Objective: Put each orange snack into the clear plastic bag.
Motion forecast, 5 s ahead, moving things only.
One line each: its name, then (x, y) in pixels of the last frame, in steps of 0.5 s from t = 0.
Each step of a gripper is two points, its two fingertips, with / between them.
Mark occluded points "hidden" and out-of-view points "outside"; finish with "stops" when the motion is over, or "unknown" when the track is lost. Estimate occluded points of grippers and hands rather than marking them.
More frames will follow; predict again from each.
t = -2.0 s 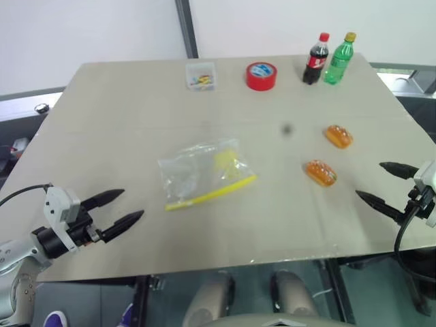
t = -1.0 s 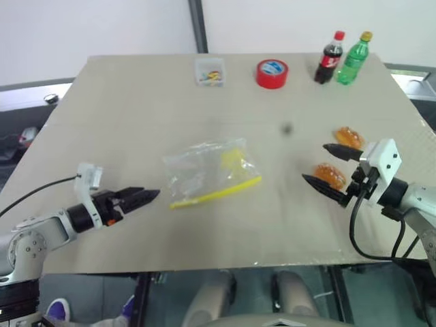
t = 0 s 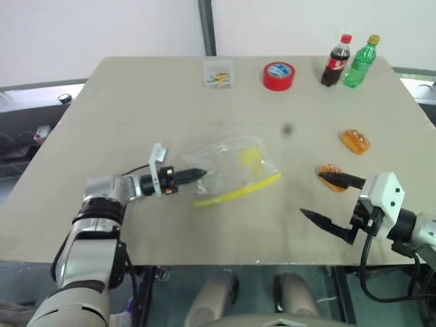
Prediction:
clear zip bag with yellow seal: (231, 170) (232, 161) (224, 149) (217, 139) (216, 135) (228, 135) (237, 136) (232, 132) (232, 132) (230, 127) (234, 125)
orange bread roll: (334, 178) (329, 175) (325, 174) (322, 173) (320, 172) hidden (318, 170) stops
orange bread roll: (356, 142) (349, 139) (345, 137) (341, 136) (338, 135) (337, 135) hidden (337, 133) stops
left gripper: (203, 173)/(207, 172) (205, 156)/(208, 157) (206, 139)/(209, 141) (203, 125)/(205, 127) (199, 128)/(201, 130) (204, 138)/(211, 146) (209, 143)/(227, 162) (220, 140)/(238, 157) (228, 136)/(243, 153) (230, 140)/(232, 142) (217, 137)/(219, 140)
right gripper: (317, 174)/(300, 208) (285, 172)/(273, 207) (266, 148)/(251, 180) (255, 133)/(239, 160) (250, 126)/(246, 141) (259, 119)/(261, 123) (264, 117)/(265, 119) (257, 115)/(258, 117) (258, 115)/(258, 118) (263, 125)/(263, 129) (284, 129)/(279, 133)

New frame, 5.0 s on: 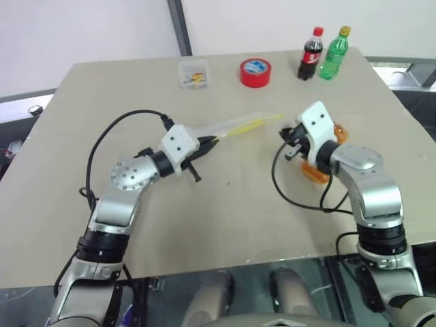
clear zip bag with yellow seal: (234, 125) (228, 134) (218, 140) (217, 137) (215, 134) (213, 131) (220, 134) (215, 147) (210, 152) (210, 145) (212, 132)
orange bread roll: (316, 170) hidden (317, 170) (317, 169) (318, 171) (320, 172) (275, 151) (249, 150) (237, 146) (234, 141) (234, 138)
left gripper: (217, 137)/(219, 140) (220, 142)/(222, 146) (211, 151)/(213, 153) (209, 149)/(211, 153) (206, 146)/(209, 149) (204, 143)/(206, 146) (208, 145)/(210, 147) (212, 166)/(214, 170) (216, 172)/(218, 176) (212, 160)/(214, 163) (203, 140)/(206, 143)
right gripper: (284, 129)/(279, 133) (248, 132)/(243, 135) (249, 140)/(245, 152) (268, 149)/(261, 162) (296, 157)/(286, 167) (325, 164)/(311, 173) (280, 144)/(266, 153) (254, 144)/(241, 152) (245, 144)/(234, 153) (272, 136)/(256, 146) (317, 127)/(296, 131)

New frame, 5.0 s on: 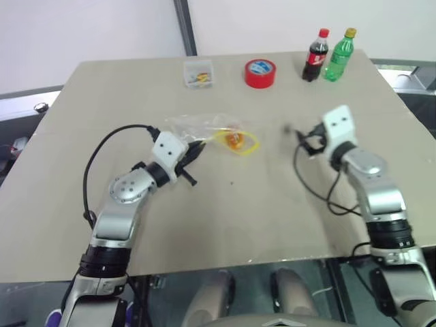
clear zip bag with yellow seal: (212, 132) (209, 132) (208, 133) (207, 138) (204, 141) (198, 153) (194, 155) (191, 142) (190, 140) (211, 133) (248, 120)
orange bread roll: (234, 138) (231, 138) (230, 138) (228, 141) (222, 143) (219, 147) (217, 145) (215, 146) (216, 144) (233, 130) (262, 117)
orange bread roll: hidden (310, 136) (278, 139) (250, 149) (237, 157) (213, 155) (206, 158) (204, 148) (202, 145) (217, 134) (245, 118)
left gripper: (203, 140)/(206, 143) (202, 143)/(205, 146) (201, 147)/(203, 149) (200, 151)/(203, 153) (199, 154)/(202, 157) (198, 179)/(202, 182) (195, 171)/(198, 174) (181, 142)/(185, 144) (178, 137)/(183, 138) (188, 123)/(192, 125) (215, 115)/(218, 118)
right gripper: (317, 127)/(296, 131) (312, 129)/(299, 137) (285, 134)/(272, 143) (259, 144)/(246, 153) (246, 152)/(233, 161) (224, 151)/(211, 159) (222, 148)/(206, 169) (250, 138)/(238, 161) (235, 138)/(233, 156) (256, 122)/(255, 125) (286, 107)/(284, 113)

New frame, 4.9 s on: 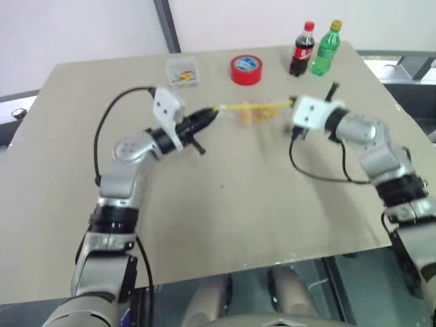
clear zip bag with yellow seal: (251, 114) (238, 141) (236, 150) stops
orange bread roll: (263, 112) (258, 137) (259, 146) stops
orange bread roll: (247, 113) (239, 139) (239, 148) stops
left gripper: (215, 108)/(219, 110) (215, 146)/(218, 149) (216, 160)/(218, 163) (216, 161)/(218, 165) (217, 162)/(219, 166) (217, 161)/(219, 165) (217, 161)/(219, 164) stops
right gripper: (292, 99)/(291, 104) (261, 135)/(258, 151) (230, 153)/(229, 171) (225, 155)/(225, 170) (221, 159)/(221, 166) (221, 160)/(222, 165) (218, 161)/(218, 167) (217, 160)/(217, 167) (218, 150)/(218, 175) (218, 156)/(218, 167) (231, 156)/(232, 160)

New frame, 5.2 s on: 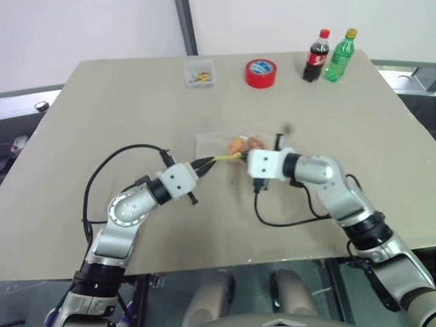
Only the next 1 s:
clear zip bag with yellow seal: (234, 148) (242, 138) (253, 131)
orange bread roll: (257, 146) (254, 136) (268, 132)
orange bread roll: (237, 147) (236, 140) (245, 133)
left gripper: (214, 157)/(217, 161) (215, 131)/(218, 134) (219, 121)/(221, 124)
right gripper: (240, 154)/(240, 157) (277, 124)/(277, 127) (293, 121)/(292, 125)

